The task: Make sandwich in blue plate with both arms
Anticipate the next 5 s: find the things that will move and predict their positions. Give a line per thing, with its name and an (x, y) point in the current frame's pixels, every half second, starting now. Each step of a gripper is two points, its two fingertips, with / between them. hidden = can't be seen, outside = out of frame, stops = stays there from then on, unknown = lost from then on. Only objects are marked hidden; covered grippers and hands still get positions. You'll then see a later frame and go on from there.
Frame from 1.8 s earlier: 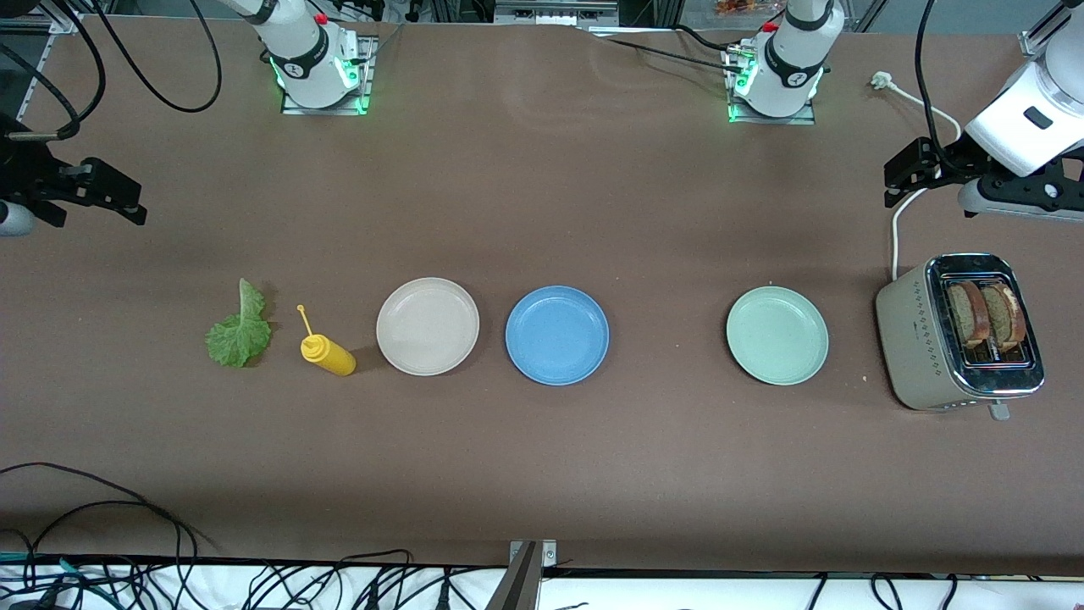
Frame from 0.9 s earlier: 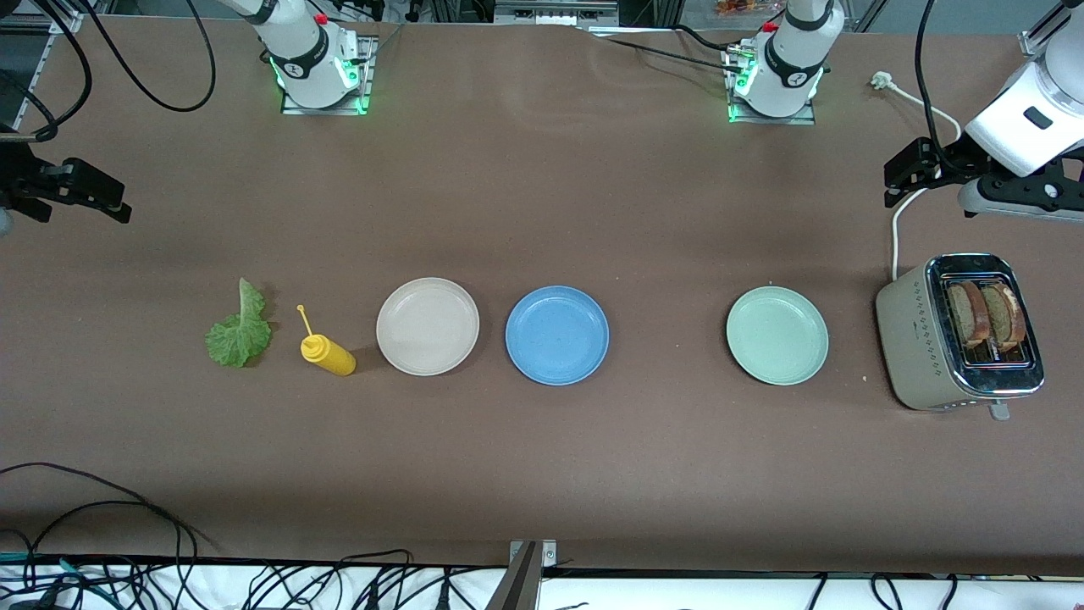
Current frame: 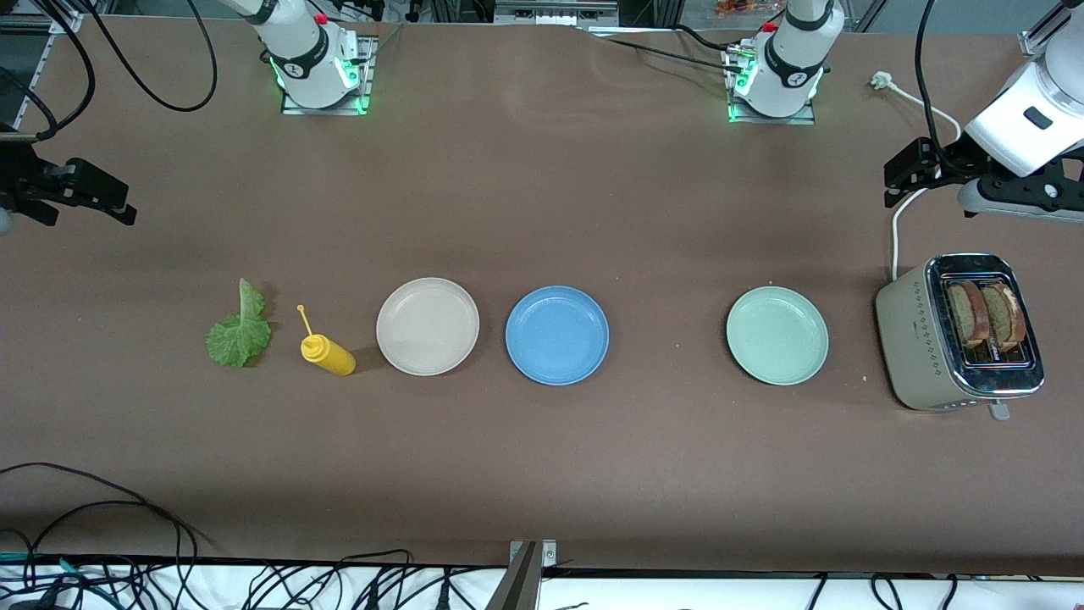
robot's left gripper: (889, 201)/(963, 210) (889, 201)/(963, 210) (889, 201)/(963, 210) (889, 201)/(962, 210) (889, 200)/(962, 210) (889, 200)/(962, 210) (889, 200)/(962, 210) (889, 200)/(962, 210) (889, 201)/(961, 210) (916, 231)/(984, 233) (963, 295)/(1032, 295)
robot's right gripper: (58, 219)/(130, 218) (55, 222)/(127, 222) (58, 241)/(130, 241) (65, 255)/(137, 254) (73, 259)/(145, 258) (89, 261)/(158, 260) (99, 262)/(168, 260) (113, 263)/(182, 259) stops

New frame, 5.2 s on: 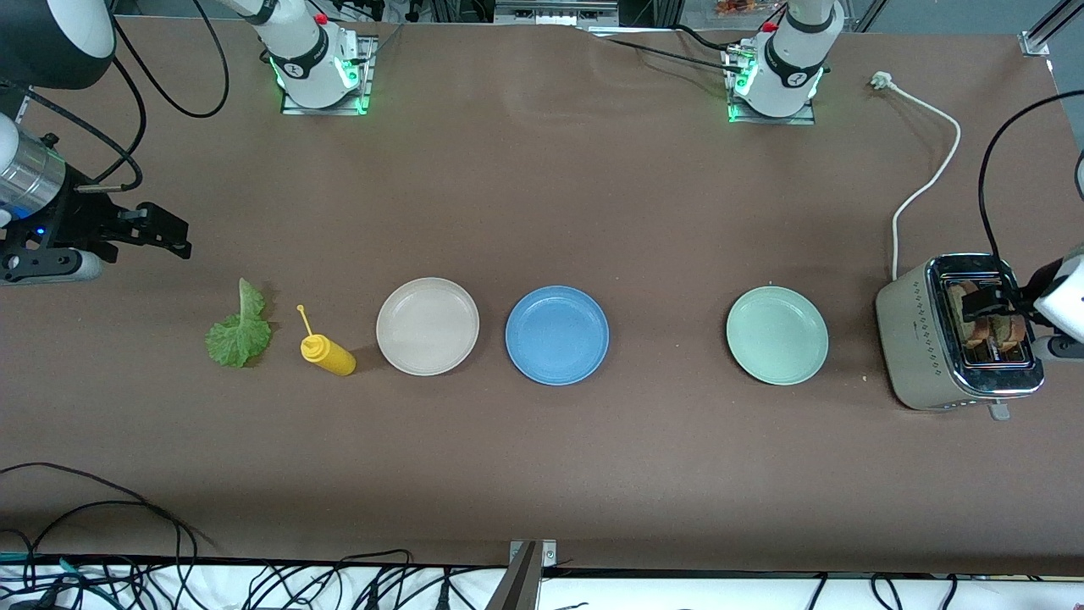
slice of bread: (967, 315) (967, 315) (967, 315) (972, 314) (987, 302) (965, 290) (866, 289) (745, 260) (629, 255) (581, 303) (570, 316)
robot's left gripper: (967, 313)/(1033, 315) (951, 325)/(1004, 327) (957, 318)/(975, 319) (969, 317)/(977, 317) (1003, 297)/(1010, 297) (992, 285)/(999, 286) (885, 276)/(892, 278) (761, 255)/(766, 258) (641, 258)/(645, 260) (595, 311)/(598, 313) (584, 329)/(586, 330)
robot's right gripper: (117, 256)/(184, 252) (120, 255)/(188, 251) (124, 258)/(192, 253) (130, 263)/(197, 258) (131, 264)/(198, 259) (127, 264)/(194, 259) (127, 264)/(195, 259) (137, 264)/(205, 258) (146, 264)/(213, 257) (149, 265)/(216, 259) (155, 266)/(222, 259)

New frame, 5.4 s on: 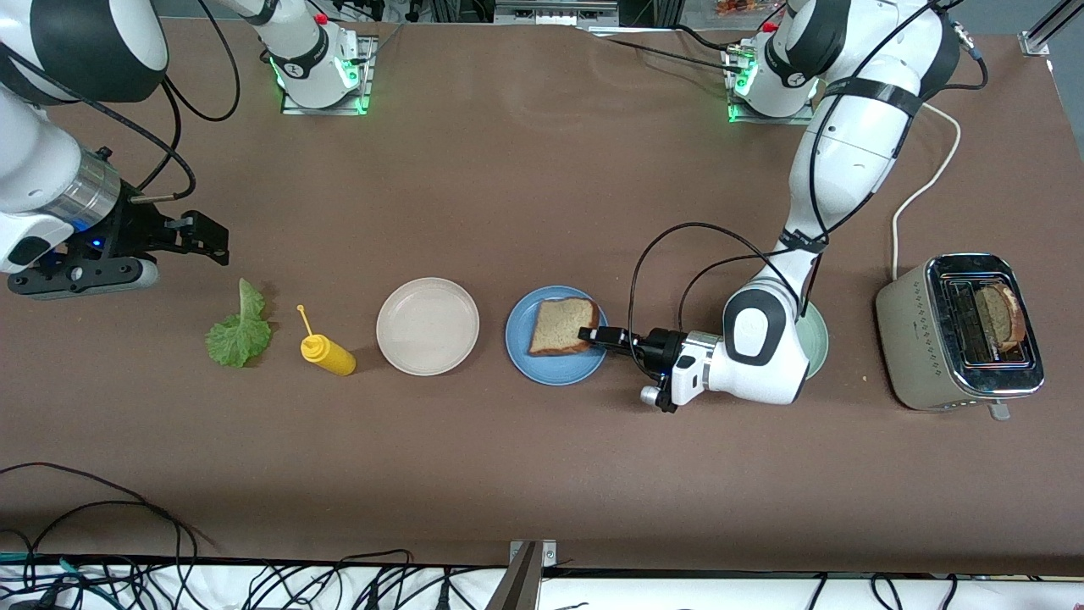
green lettuce leaf: (241, 330) (241, 330) (241, 330) (241, 330) (241, 330) (241, 330) (241, 330) (241, 330) (242, 330) (244, 329) (267, 327)
robot's left gripper: (579, 331)/(585, 335) (599, 342)/(616, 355) (668, 354)/(694, 374) (742, 352)/(782, 375) (821, 326)/(879, 351) (888, 252)/(955, 273) (905, 192)/(976, 210) (883, 192)/(950, 213) stops
robot's right gripper: (156, 266)/(222, 259) (156, 266)/(223, 259) (162, 285)/(228, 279) (181, 320)/(243, 314) (180, 348)/(237, 339) (183, 348)/(235, 339) (208, 333)/(255, 325) (211, 328)/(256, 318) (221, 329)/(256, 320) (242, 323)/(247, 322) (237, 314)/(240, 313)

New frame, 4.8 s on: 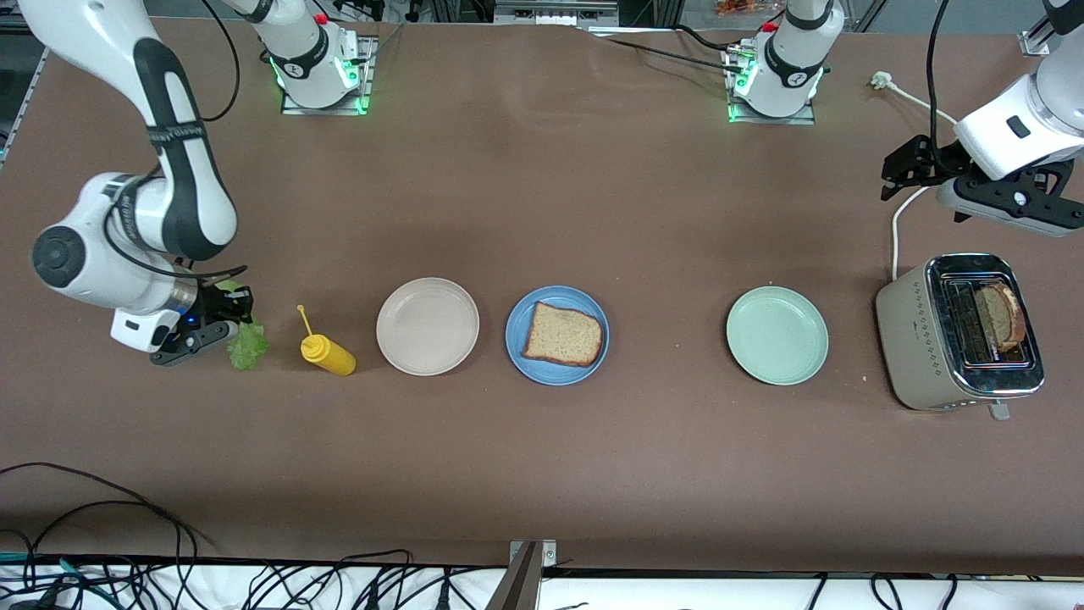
green lettuce leaf: (241, 329) (309, 324) (377, 320) (441, 319) (489, 331) (537, 343) (554, 347) (548, 340) (543, 327) (538, 314) (535, 309)
robot's right gripper: (242, 320)/(245, 319) (246, 301)/(249, 300) (321, 292)/(324, 292) (456, 310)/(459, 310) (531, 315)/(534, 316) (570, 340)/(572, 341) (568, 346)/(571, 347) (567, 339)/(569, 340) (556, 319)/(558, 320) (551, 303)/(553, 304) (547, 298)/(550, 299)

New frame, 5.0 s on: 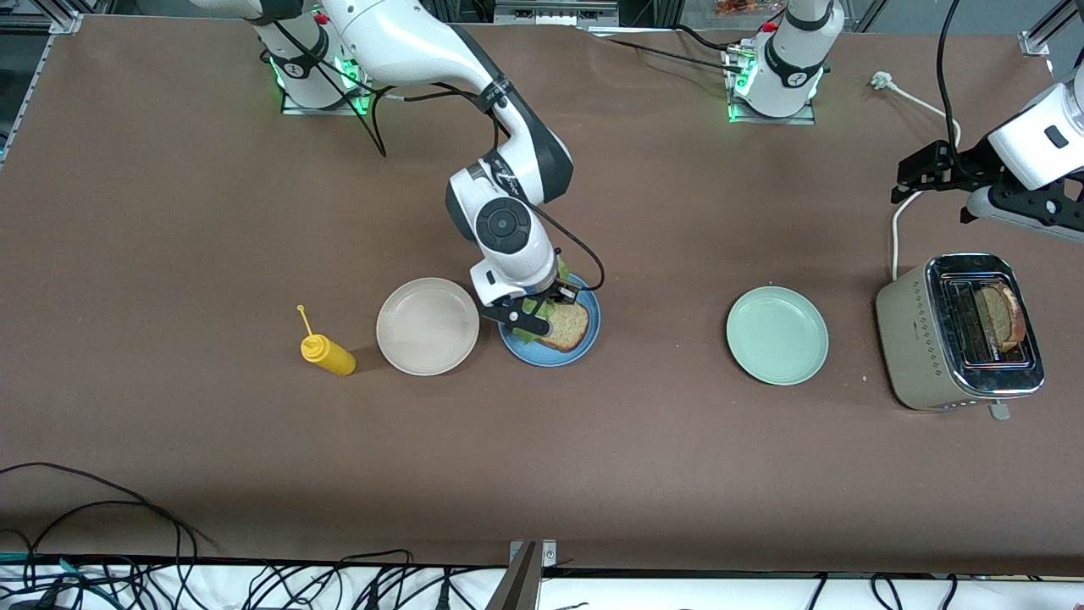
robot's right gripper: (548, 298)/(550, 299) (543, 307)/(551, 310) (536, 303)/(573, 314) (517, 308)/(564, 317) (414, 327)/(465, 322) (342, 326)/(386, 301) (305, 311)/(339, 268) (246, 321)/(263, 269) (254, 337)/(263, 289) (284, 344)/(290, 299) (302, 353)/(310, 311)

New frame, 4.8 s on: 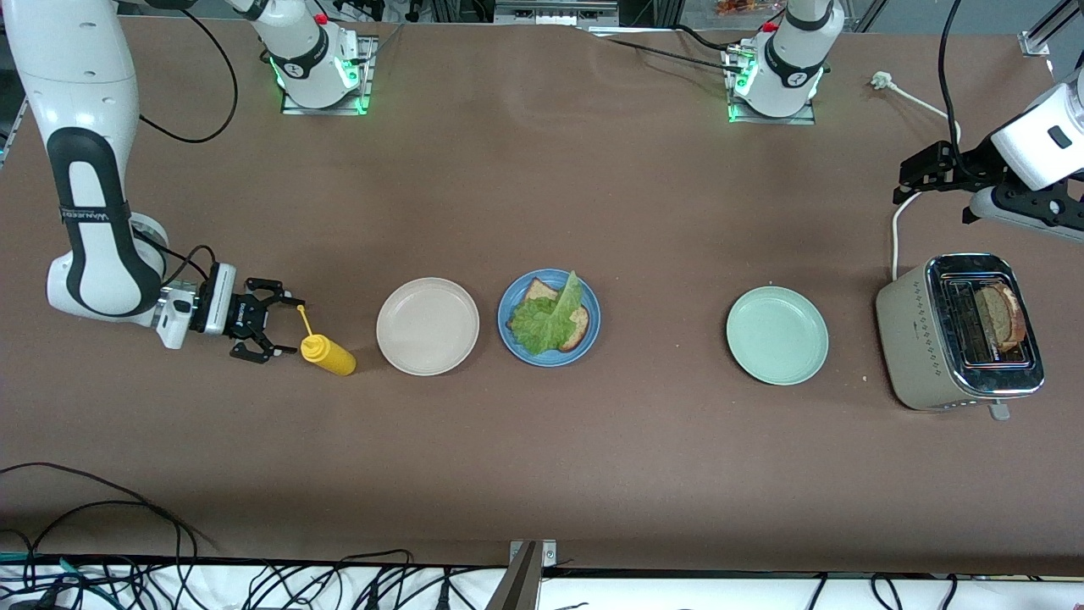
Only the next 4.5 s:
yellow mustard bottle: (327, 352) (327, 352) (332, 352) (333, 352) (334, 352) (331, 352) (328, 351) (346, 342) (382, 323) (420, 286)
robot's right gripper: (296, 348)/(303, 305) (309, 358)/(319, 317) (325, 364)/(334, 323) (328, 370)/(340, 329) (342, 377)/(353, 336) (356, 373)/(364, 342) (351, 372)/(354, 356) (329, 350)/(331, 337) (354, 321)/(359, 307) (405, 293)/(409, 281)

